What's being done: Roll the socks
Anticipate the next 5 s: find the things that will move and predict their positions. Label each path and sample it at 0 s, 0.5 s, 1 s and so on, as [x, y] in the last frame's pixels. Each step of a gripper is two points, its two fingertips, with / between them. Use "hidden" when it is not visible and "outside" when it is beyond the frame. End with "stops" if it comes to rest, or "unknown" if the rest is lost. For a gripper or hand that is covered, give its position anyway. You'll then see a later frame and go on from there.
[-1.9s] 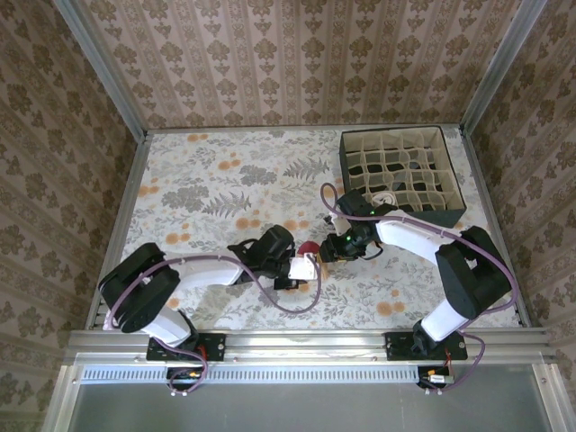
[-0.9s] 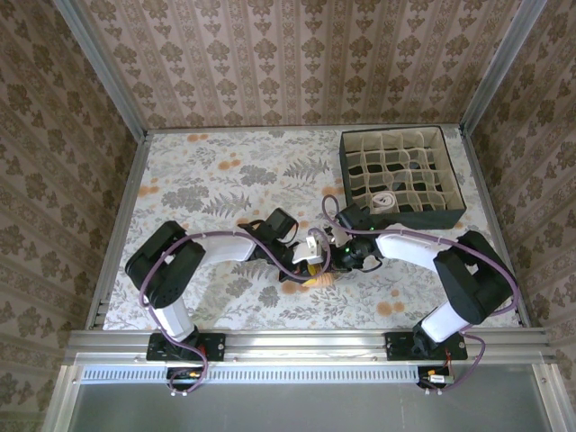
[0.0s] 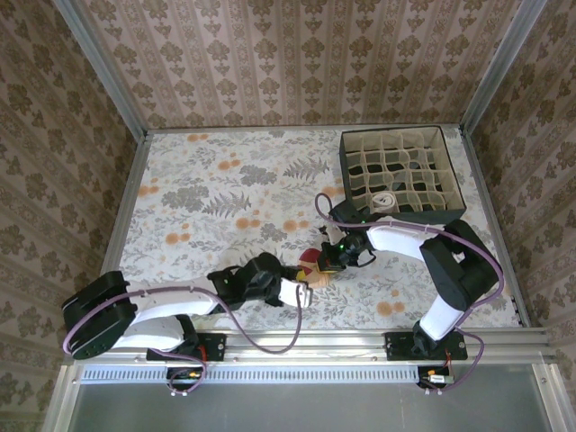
beige and red sock: [314, 268] [313, 268] [314, 266] [317, 268] [323, 267] [322, 268] [320, 270] [318, 270] [313, 267] [306, 264] [301, 263]
robot's left gripper: [303, 276]/[302, 289] [307, 275]/[304, 288] [308, 276]/[308, 278] [313, 272]/[313, 275] [316, 274]/[316, 276] [309, 272]/[310, 279] [307, 271]/[306, 287] [311, 271]/[307, 289] [312, 275]/[312, 275] [299, 265]/[299, 267] [296, 261]/[297, 262]
robot's right gripper: [320, 271]/[321, 271] [319, 272]/[320, 272] [319, 269]/[327, 269] [330, 261]/[340, 261] [329, 269]/[340, 269] [327, 271]/[327, 271] [329, 273]/[329, 273] [329, 273]/[329, 273] [329, 272]/[331, 272] [329, 251]/[339, 249] [326, 262]/[337, 249]

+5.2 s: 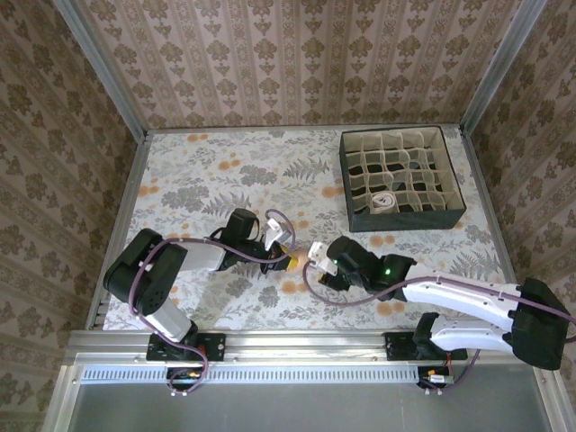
beige and red sock: [299, 262] [295, 263] [293, 263] [293, 258] [296, 243] [298, 228] [300, 227] [300, 229] [300, 214] [298, 204] [296, 201]
dark divided organizer box: [401, 179] [401, 179] [401, 179] [401, 179] [401, 179] [401, 179] [401, 179] [401, 179] [401, 179] [401, 179] [391, 184]
white rolled sock: [383, 203] [383, 203] [383, 203] [383, 203] hidden hidden hidden hidden hidden hidden [371, 207]
robot's left gripper: [294, 259]/[295, 260] [294, 262]/[294, 263] [294, 265]/[295, 266] [292, 262]/[293, 266] [257, 203]/[273, 231] [282, 213]/[289, 248] [297, 211]/[297, 246] [297, 232]/[295, 240] [295, 217]/[295, 219] [290, 208]/[290, 209] [287, 208]/[288, 209]
robot's right gripper: [323, 273]/[331, 253] [311, 276]/[312, 253] [310, 270]/[309, 249] [307, 264]/[307, 263] [315, 244]/[316, 240] [308, 228]/[309, 224] [306, 247]/[306, 244] [305, 249]/[304, 245] [315, 230]/[320, 221] [344, 197]/[360, 193] [326, 213]/[339, 212]

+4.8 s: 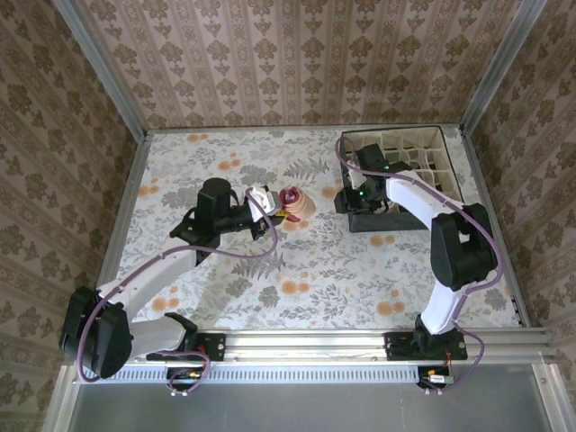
beige and red sock: [296, 203] [297, 197] [327, 182] [351, 169] [348, 166] [344, 163] [342, 161] [337, 159] [352, 158] [348, 159] [339, 158]
dark divided organizer box: [401, 179] [374, 191] [374, 191] [374, 191] [370, 190] [367, 189] [364, 187] stops
white rolled sock: [383, 203] [354, 213] [354, 213] [353, 213] [349, 211] [345, 209] [342, 207] stops
robot's left gripper: [288, 209]/[289, 210] [288, 202]/[289, 204] [324, 180]/[324, 181] [346, 171]/[346, 172] [344, 169]/[344, 170] [335, 167]/[335, 168] [330, 165]/[330, 166] [327, 163]/[327, 164] [342, 160]/[342, 161] [337, 164]/[338, 165] [329, 161]/[330, 162]
robot's right gripper: [339, 209]/[353, 207] [309, 214]/[323, 212] [383, 176]/[403, 178] [411, 187]/[429, 191] [409, 189]/[423, 193] [411, 192]/[417, 193] [412, 192]/[415, 192] [411, 192]/[414, 192] stops

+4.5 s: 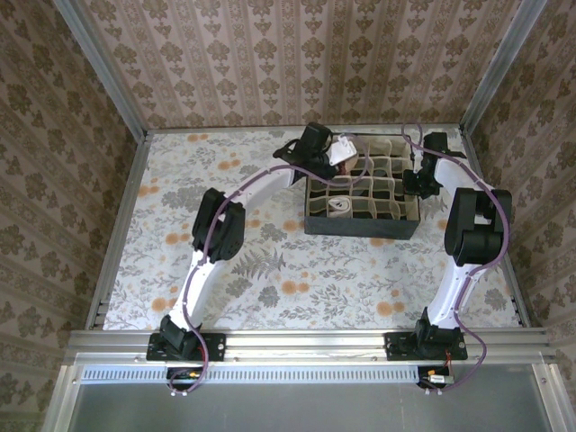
beige and red sock: [347, 159] [340, 158] [344, 159] [341, 163] [338, 166] [334, 167] [333, 168] [332, 168] [332, 168] [332, 168] [329, 165]
robot's left gripper: [337, 163]/[338, 164] [329, 161]/[330, 162] [335, 162]/[335, 163] [331, 171]/[331, 172] [328, 171]/[331, 176] [319, 158]/[330, 174] [305, 128]/[318, 147] [230, 149]/[256, 168] [188, 208]/[219, 217] [190, 206]/[220, 213] [182, 199]/[214, 204]
robot's right gripper: [408, 191]/[410, 191] [408, 191]/[410, 191] [405, 190]/[407, 190] [405, 190]/[407, 190] [404, 189]/[406, 189] [403, 188]/[405, 188] [398, 176]/[414, 178] [415, 174]/[436, 176] [410, 214]/[443, 219] [407, 200]/[439, 205] [394, 200]/[425, 202]

